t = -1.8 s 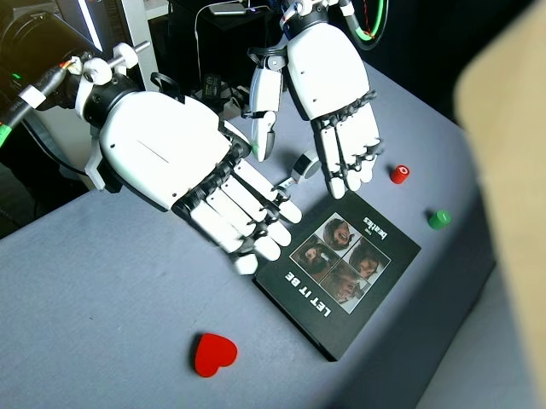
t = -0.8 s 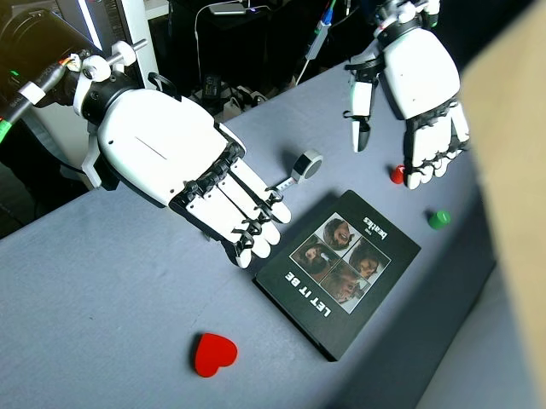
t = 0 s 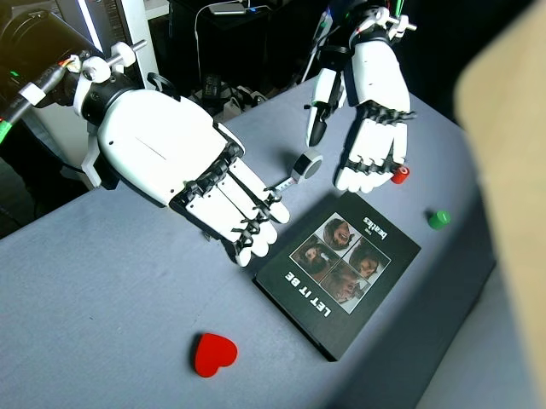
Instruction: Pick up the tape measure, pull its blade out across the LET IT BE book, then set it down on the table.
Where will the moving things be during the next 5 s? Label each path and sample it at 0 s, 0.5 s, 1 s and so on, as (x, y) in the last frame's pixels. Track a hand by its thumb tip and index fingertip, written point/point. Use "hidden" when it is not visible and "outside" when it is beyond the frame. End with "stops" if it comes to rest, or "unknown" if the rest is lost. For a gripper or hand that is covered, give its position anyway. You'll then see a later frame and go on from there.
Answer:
silver tape measure: (306, 166) (306, 166) (306, 166) (306, 166) (306, 166) (305, 165) (304, 165) (302, 163) (307, 158) (331, 158) (380, 163)
left robot hand: (241, 162)/(285, 220) (241, 163)/(285, 221) (241, 163)/(285, 221) (241, 163)/(284, 221) (241, 163)/(284, 221) (241, 163)/(284, 220) (241, 162)/(285, 219) (242, 162)/(286, 218) (249, 159)/(295, 208) (278, 159)/(323, 195) (342, 182)/(383, 212)
right robot hand: (312, 144)/(340, 187) (309, 131)/(330, 169) (306, 137)/(327, 173) (303, 143)/(324, 177) (301, 147)/(322, 179) (300, 149)/(319, 180) (297, 151)/(316, 181) (292, 152)/(309, 179) (300, 151)/(312, 174) (321, 150)/(336, 179) (367, 154)/(384, 188)

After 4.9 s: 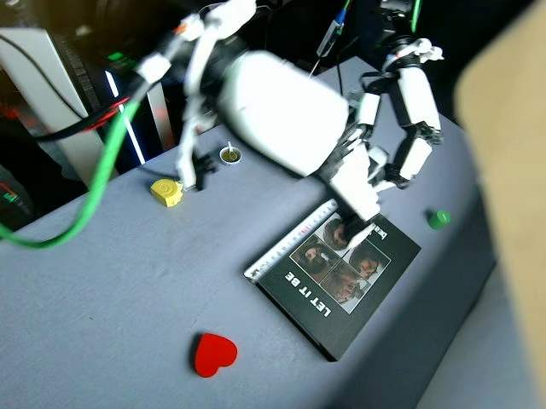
silver tape measure: (374, 163) (407, 164) (412, 163) (412, 163) (413, 163) (410, 165) (407, 166) stops
left robot hand: (335, 177)/(375, 210) (369, 201)/(412, 223) (366, 230)/(406, 258) (366, 234)/(408, 262) (365, 238)/(409, 267) (359, 239)/(399, 268) (352, 239)/(390, 264) (346, 240)/(380, 264) (346, 240)/(376, 262) (345, 241)/(371, 260) (338, 245)/(348, 255)
right robot hand: (360, 153)/(378, 187) (394, 157)/(409, 188) (396, 157)/(415, 187) (395, 157)/(417, 186) (395, 157)/(418, 186) (391, 160)/(414, 188) (389, 164)/(410, 189) stops

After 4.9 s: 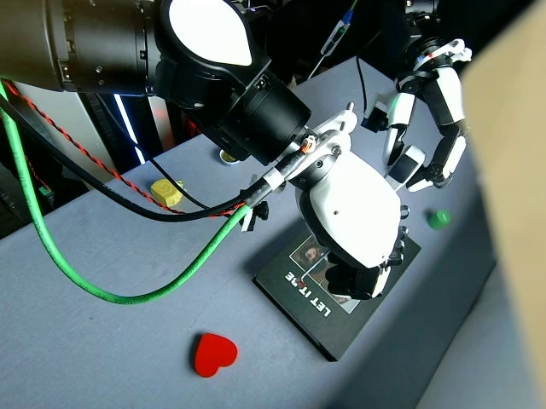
left robot hand: (341, 242)/(352, 252) (326, 256)/(336, 266) (310, 270)/(321, 280) (301, 278)/(312, 289) (296, 283)/(306, 294) (282, 306)/(293, 317) (290, 294)/(312, 314) (319, 265)/(351, 291) (342, 248)/(379, 276) (334, 252)/(367, 276) (333, 251)/(364, 274)

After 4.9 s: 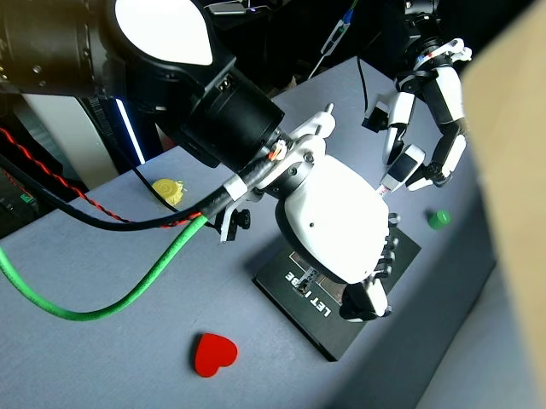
left robot hand: (334, 251)/(367, 274) (329, 253)/(355, 273) (329, 253)/(352, 273) (329, 254)/(351, 274) (329, 254)/(352, 274) (329, 254)/(350, 272) (326, 257)/(335, 266) (317, 266)/(326, 275) (301, 281)/(311, 291) (285, 300)/(295, 309) (264, 332)/(274, 341)

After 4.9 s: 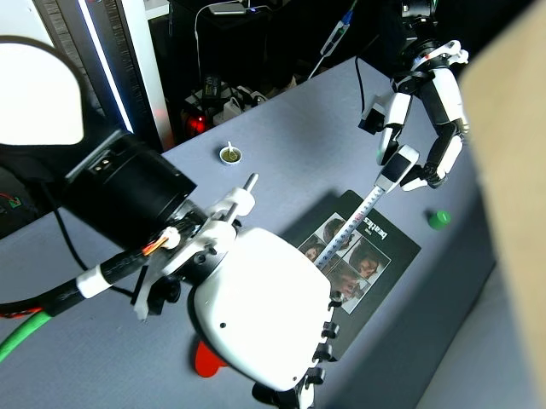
silver tape measure: (398, 168) (398, 168) (400, 168) (398, 170) (398, 175) (398, 180) (397, 181) (392, 180) (387, 179) stops
left robot hand: (270, 324)/(280, 333) (240, 364)/(249, 374) (254, 343)/(274, 358) (273, 279)/(308, 294) (272, 244)/(312, 255) (268, 218)/(309, 226) (281, 204)/(330, 226) (288, 199)/(343, 229) (288, 197)/(344, 228) (288, 196)/(342, 226) (288, 193)/(341, 222)
right robot hand: (381, 163)/(404, 188) (383, 163)/(405, 188) (386, 162)/(408, 186) (386, 164)/(405, 188) (385, 169)/(404, 192) (385, 174)/(404, 198) (384, 175)/(401, 199) (378, 174)/(395, 197) (374, 173)/(390, 196) stops

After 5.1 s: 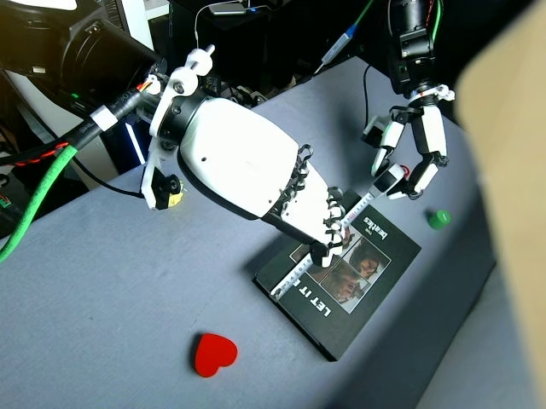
silver tape measure: (387, 180) (386, 170) (363, 149) (339, 151) (336, 154) (334, 159) (335, 168) (336, 176) stops
left robot hand: (288, 193)/(341, 222) (287, 191)/(339, 218) (285, 188)/(337, 216) (283, 184)/(335, 212) (282, 182)/(334, 208) (280, 180)/(332, 206) (279, 178)/(331, 204) (278, 176)/(330, 202) (267, 178)/(307, 196) (256, 180)/(283, 190) (253, 181)/(277, 189)
right robot hand: (375, 175)/(391, 197) (375, 163)/(391, 188) (353, 142)/(368, 168) (329, 144)/(342, 167) (325, 147)/(339, 169) (328, 148)/(345, 173) (343, 146)/(365, 179) (358, 144)/(385, 185) (358, 159)/(382, 185) (358, 174)/(379, 186) (308, 162)/(337, 169)

